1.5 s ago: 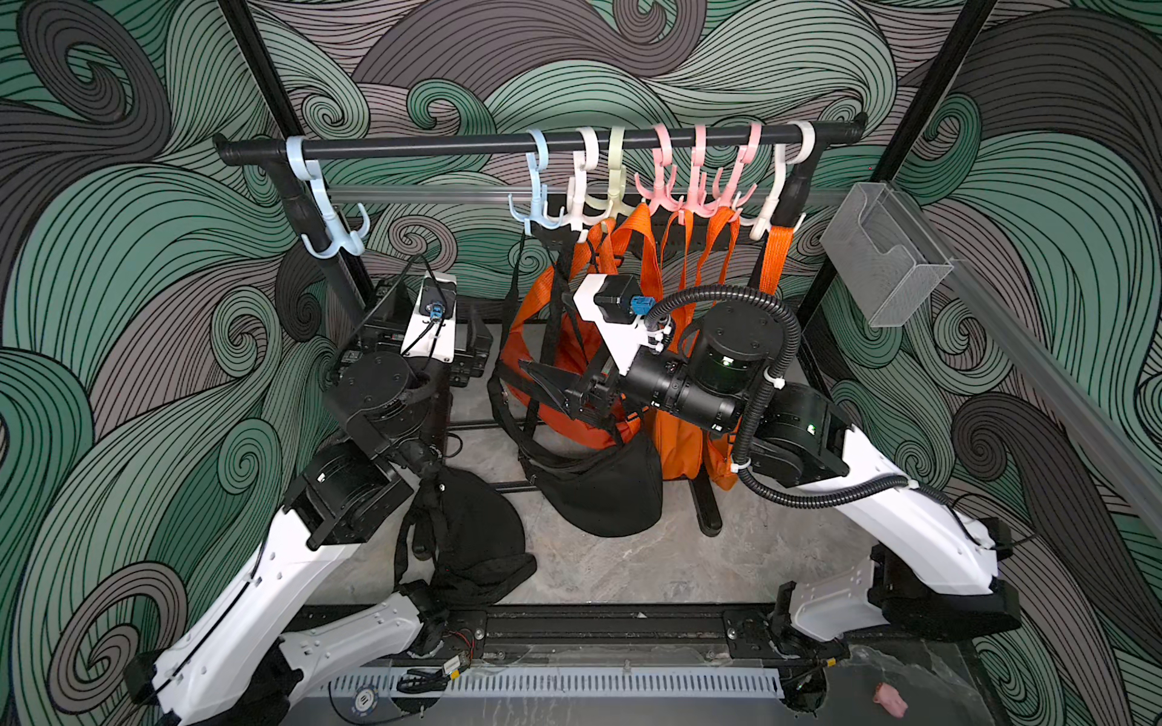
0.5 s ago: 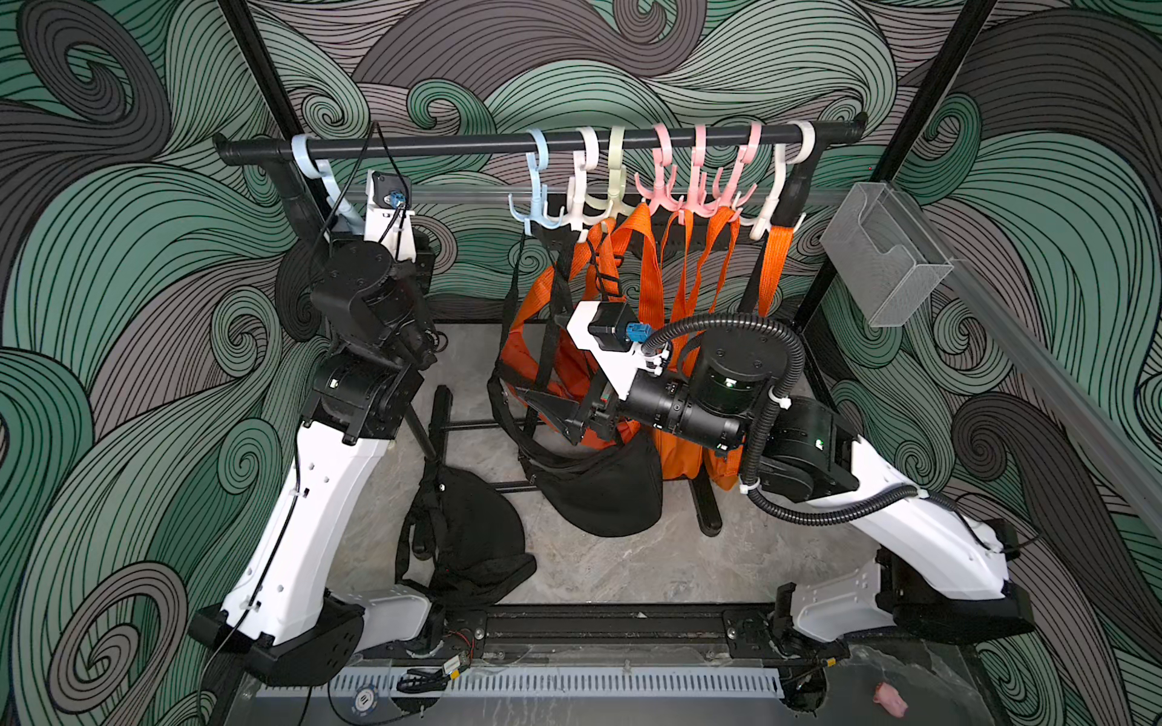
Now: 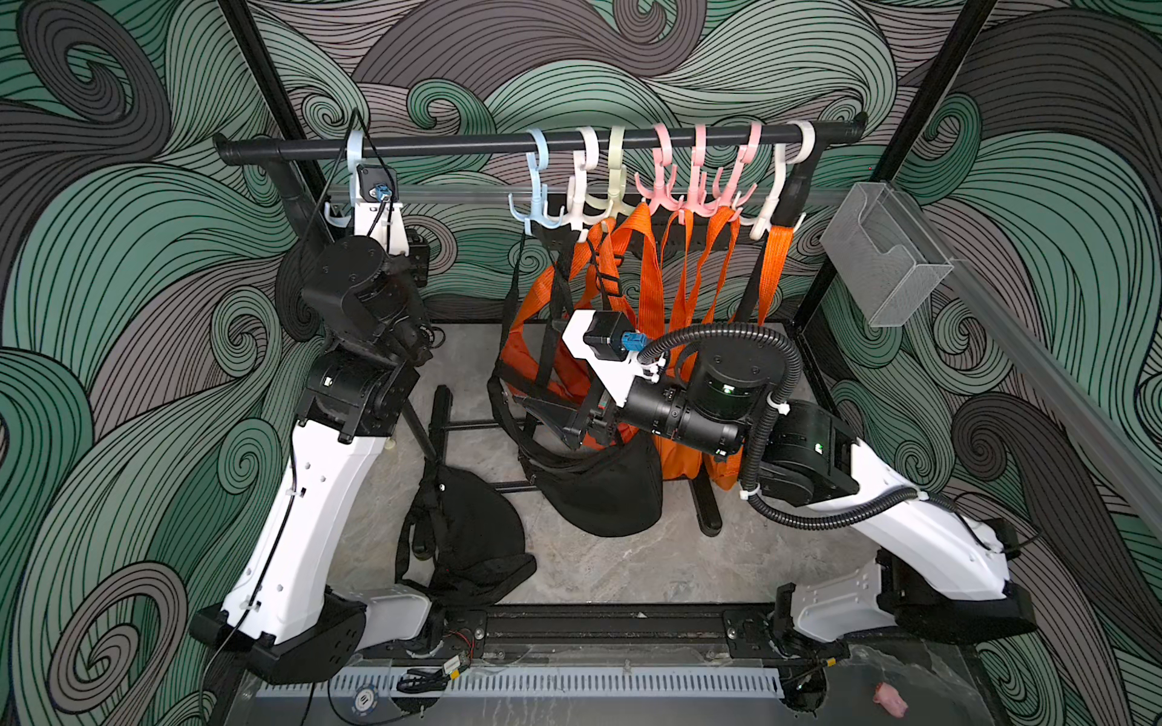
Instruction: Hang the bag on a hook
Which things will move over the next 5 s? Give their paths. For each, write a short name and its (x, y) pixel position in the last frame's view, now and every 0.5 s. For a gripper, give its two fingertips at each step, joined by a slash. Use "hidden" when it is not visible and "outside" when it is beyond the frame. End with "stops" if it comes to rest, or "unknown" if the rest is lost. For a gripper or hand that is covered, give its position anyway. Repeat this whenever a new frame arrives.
small black sling bag: (465, 537) (465, 537) (465, 537) (465, 537) (465, 537) (465, 537) (465, 537) (462, 537) (471, 536) (503, 537) (529, 540)
light blue plastic hook: (358, 192) (392, 195) (427, 198) (471, 201) (484, 198) stops
robot's left gripper: (355, 212)/(365, 212) (414, 213)/(420, 213) (438, 217)/(477, 221) (456, 235)/(537, 268) (329, 214)/(438, 239) (307, 277)/(403, 287) (328, 292)/(417, 299) (334, 293)/(421, 300) (417, 333)/(484, 368) (489, 415)/(524, 471) (517, 462)/(543, 511)
robot's right gripper: (516, 396)/(551, 328) (520, 398)/(556, 329) (532, 398)/(568, 329) (526, 404)/(564, 337) (501, 457)/(527, 398) (476, 604)/(481, 552) (487, 602)/(490, 562) (496, 583)/(496, 583) (534, 521)/(534, 521) (554, 473)/(554, 473) (584, 451)/(584, 451)

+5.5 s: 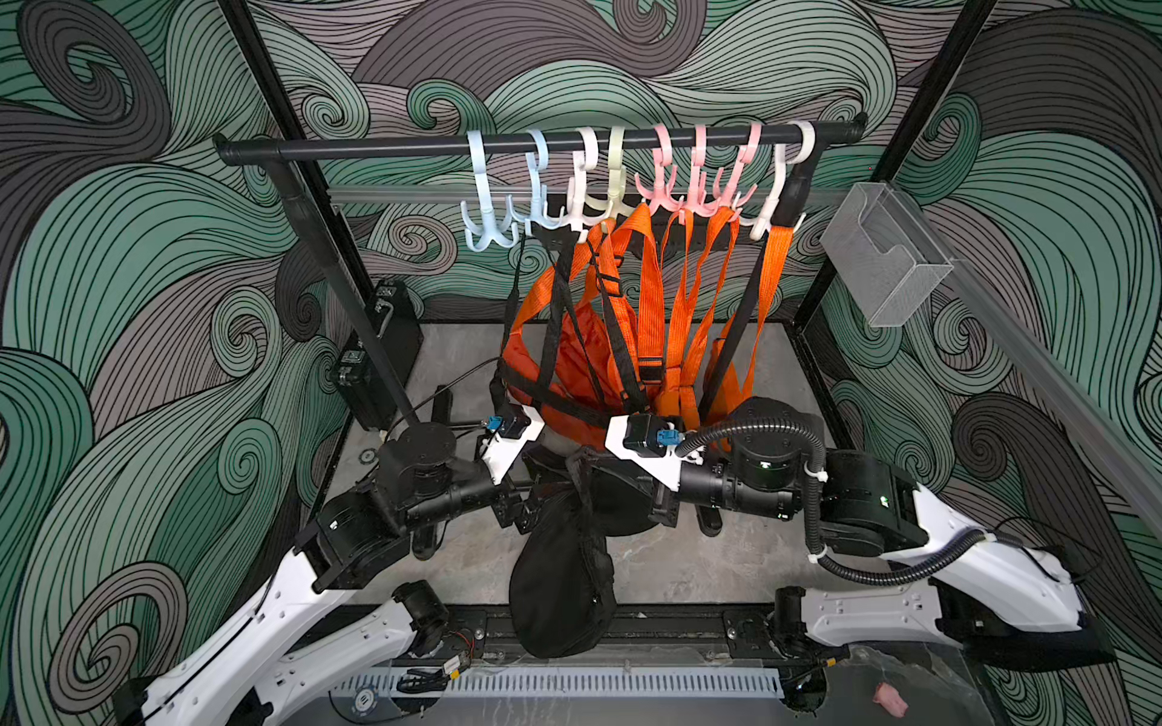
small black sling bag: (561, 564) (561, 565) (565, 561) (566, 559) (566, 559) (542, 537) (518, 515) (490, 468) (458, 403) stops
robot's left gripper: (547, 438)/(576, 484) (582, 444)/(605, 490) (549, 449)/(577, 500) (573, 461)/(598, 508) (572, 453)/(596, 492) (582, 454)/(587, 461) (517, 417)/(517, 417) (456, 339)/(456, 339) (407, 240)/(407, 240) (418, 219)/(418, 219) (415, 219)/(415, 219)
robot's right gripper: (589, 458)/(589, 458) (599, 464)/(599, 464) (606, 460)/(606, 460) (599, 466)/(599, 466) (598, 476)/(598, 476) (593, 487)/(593, 487) (596, 458)/(596, 458) (555, 367)/(555, 367) (499, 274)/(499, 274) (510, 252)/(510, 251) (508, 246)/(509, 245)

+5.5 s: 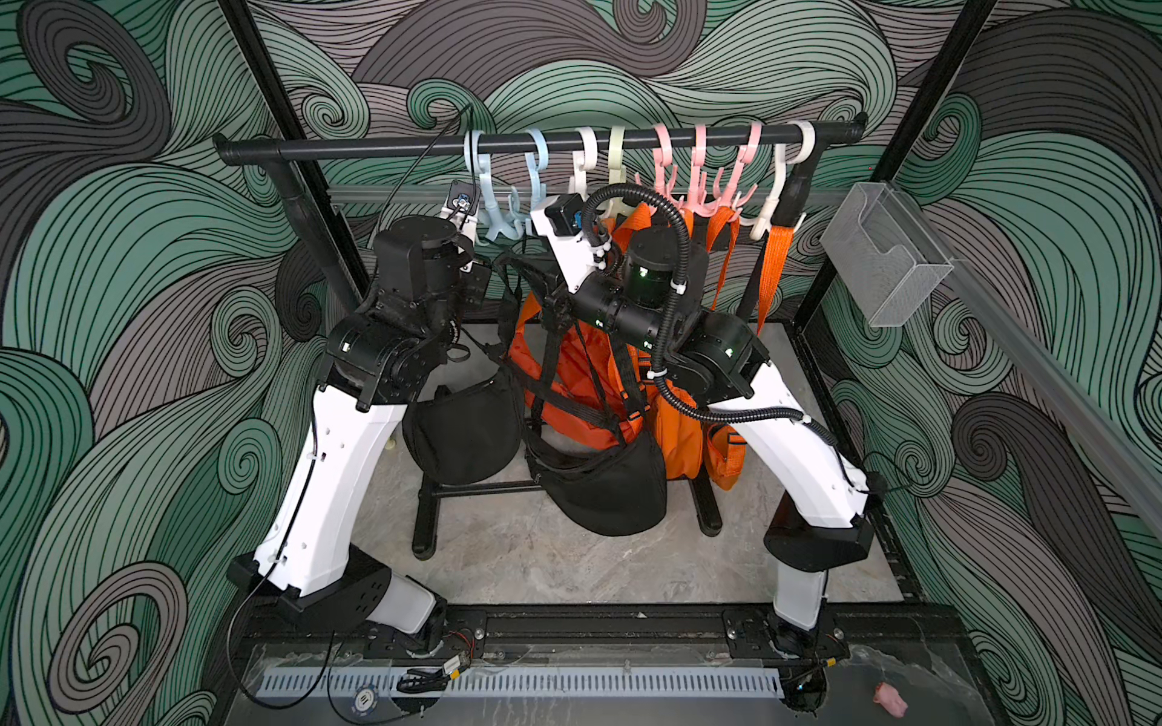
small black sling bag: (465, 410) (472, 370) (476, 410) (477, 409) (477, 408) (477, 408) (477, 408) (477, 406) (474, 397) stops
robot's left gripper: (449, 244)/(449, 244) (451, 261)/(485, 272) (412, 260)/(485, 283) (351, 283)/(434, 303) (306, 409)/(385, 405) (375, 436)/(436, 433) (376, 442)/(429, 429) (381, 443)/(429, 426) (400, 425)/(445, 409) (403, 421)/(448, 409) (411, 424)/(455, 415)
robot's right gripper: (517, 260)/(517, 260) (546, 265)/(546, 265) (536, 279)/(557, 259) (583, 280)/(624, 237) (715, 344)/(780, 318) (793, 396)/(851, 415) (780, 407)/(831, 426) (756, 407)/(803, 419) (741, 413)/(786, 420) (728, 416)/(772, 419) (728, 414)/(771, 417)

